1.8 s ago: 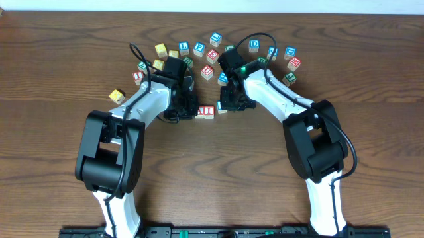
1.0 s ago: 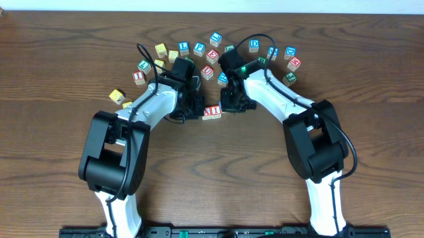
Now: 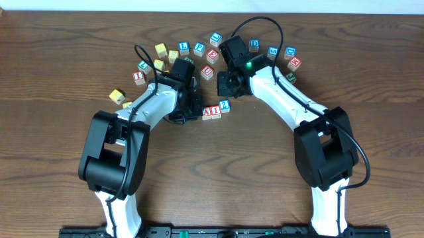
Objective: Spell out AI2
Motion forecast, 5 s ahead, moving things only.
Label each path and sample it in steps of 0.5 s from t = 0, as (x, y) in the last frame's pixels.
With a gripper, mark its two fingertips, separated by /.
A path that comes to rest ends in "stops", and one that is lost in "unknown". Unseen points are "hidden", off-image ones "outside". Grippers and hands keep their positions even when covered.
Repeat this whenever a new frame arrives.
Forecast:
robot's left gripper: (196, 115)/(197, 115) (197, 116)/(198, 116) (198, 114)/(199, 114) (198, 114)/(199, 114) (198, 114)/(199, 114) (198, 114)/(199, 114) (198, 113)/(199, 113) (199, 114)/(200, 113) (198, 111)/(199, 111) (197, 105)/(198, 105) (197, 105)/(198, 105)
robot's right gripper: (227, 89)/(227, 89) (225, 90)/(225, 90) (221, 97)/(221, 97) (221, 99)/(221, 99) (219, 101)/(219, 101) (238, 90)/(238, 90) (233, 109)/(233, 109) (230, 109)/(230, 109) stops

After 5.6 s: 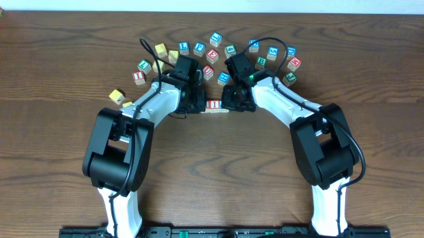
robot's left gripper: (200, 107)/(201, 107) (200, 106)/(201, 106) (200, 108)/(201, 108) (195, 106)/(196, 106) (185, 91)/(186, 91) (144, 54)/(158, 55) (110, 53)/(147, 53) stops
robot's right gripper: (230, 105)/(230, 105) (230, 105)/(230, 105) (233, 106)/(233, 106) (233, 107)/(233, 107) (249, 89)/(249, 89) (271, 78)/(282, 79) (292, 88)/(332, 90) (298, 97)/(340, 100) (311, 88)/(353, 92) (320, 121)/(357, 124) (310, 132)/(343, 135)

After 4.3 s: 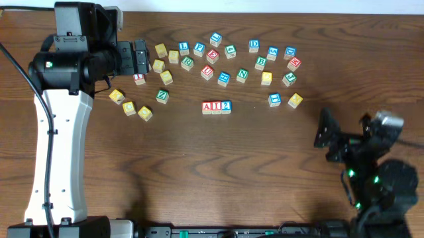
robot's left gripper: (110, 53)/(147, 53) (110, 53)/(147, 53) (110, 53)/(147, 53) (110, 53)/(147, 53) (110, 53)/(147, 53) (106, 54)/(144, 55) (96, 85)/(138, 87) (100, 126)/(138, 126) (104, 134)/(141, 133) stops
robot's right gripper: (322, 112)/(360, 116) (313, 129)/(347, 132) (309, 133)/(342, 136) stops

